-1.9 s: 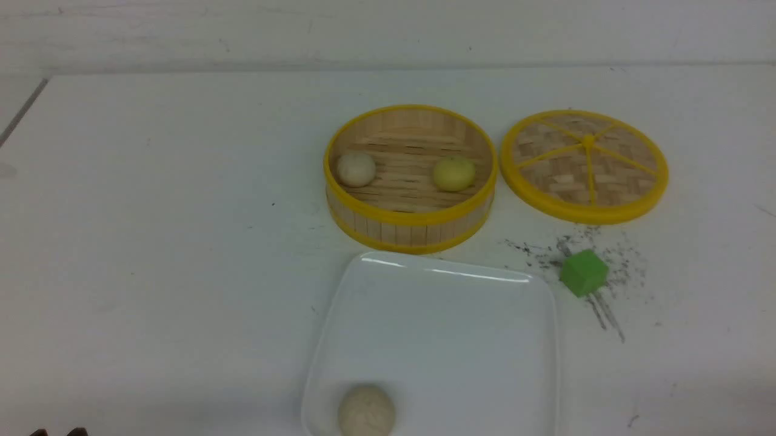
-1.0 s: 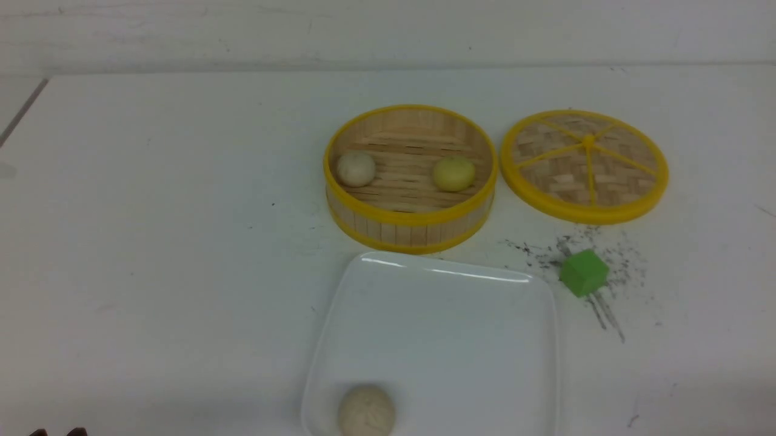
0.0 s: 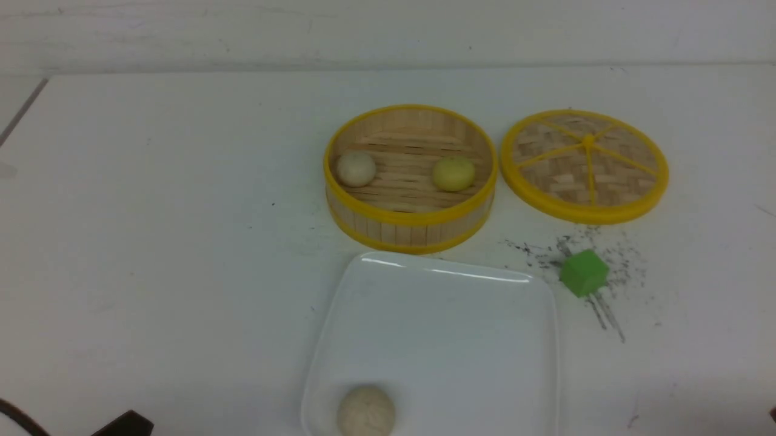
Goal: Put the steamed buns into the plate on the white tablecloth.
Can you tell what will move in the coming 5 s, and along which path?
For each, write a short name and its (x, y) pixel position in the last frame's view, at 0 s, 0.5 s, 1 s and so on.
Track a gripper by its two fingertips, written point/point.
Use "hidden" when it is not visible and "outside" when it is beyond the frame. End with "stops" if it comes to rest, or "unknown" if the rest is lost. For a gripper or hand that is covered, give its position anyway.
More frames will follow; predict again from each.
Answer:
yellow steamed bun: (453, 173) (453, 173) (453, 173) (453, 173) (453, 175) (453, 175) (455, 175) (459, 203) (466, 273) (474, 344) (485, 355)
robot's left gripper: outside/(135, 425) (76, 360)/(77, 359) (161, 418)/(161, 418) (165, 421)/(171, 419) (157, 425)/(178, 416) (156, 425)/(179, 415) (155, 424)/(179, 414) (153, 419)/(179, 407) (150, 419)/(176, 407) (139, 416)/(166, 406) (168, 314)/(193, 304)
robot's right gripper: outside outside (674, 328)/(679, 329) (476, 206)/(498, 204) (432, 170)/(453, 164) (449, 133)/(449, 133) (451, 133)/(465, 128) (445, 187)/(465, 180) (474, 86)/(477, 86) (462, 352)/(483, 342) (516, 326)/(556, 296)

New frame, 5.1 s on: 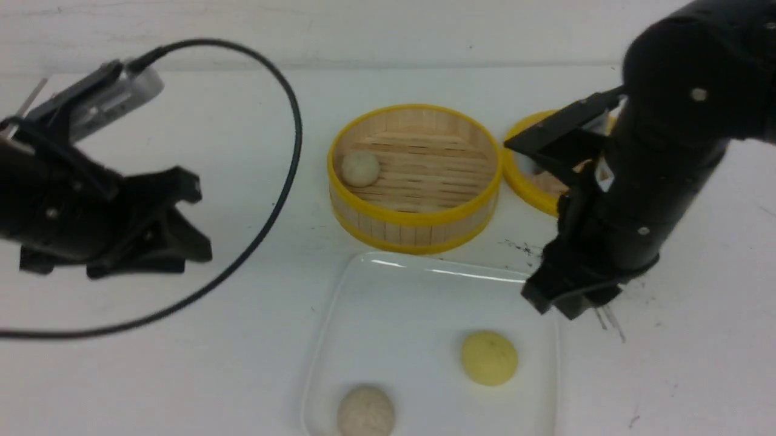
white steamed bun: (359, 168) (359, 168) (359, 168) (359, 171) (369, 84) (396, 315) (416, 339) (423, 349) stops
robot's left gripper: (184, 265)/(208, 255) (311, 141)/(342, 138) (352, 157)/(386, 158) (355, 171)/(378, 173) (364, 81)/(367, 81) (391, 303)/(394, 304) (397, 329)/(438, 341) (391, 232)/(442, 249) (418, 231)/(419, 231) (423, 221)/(423, 221) (423, 220)/(424, 220)
robot's right gripper: (554, 309)/(575, 292) (697, 393)/(697, 393) (677, 378)/(678, 377) (673, 372)/(674, 371) (673, 374)/(674, 372) (687, 380)/(690, 377) outside outside outside outside outside

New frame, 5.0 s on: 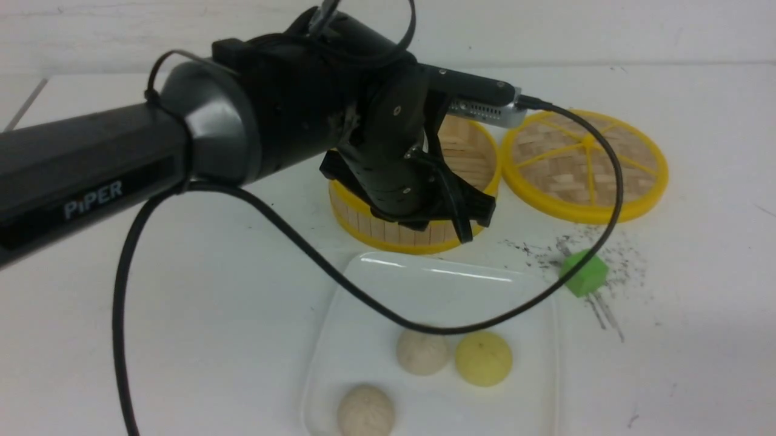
robot's left gripper: (423, 220)/(424, 220) (401, 173)/(403, 174) (217, 82)/(219, 83) (93, 289)/(96, 289) (133, 323)/(136, 323) (85, 352)/(90, 352) outside outside outside stops

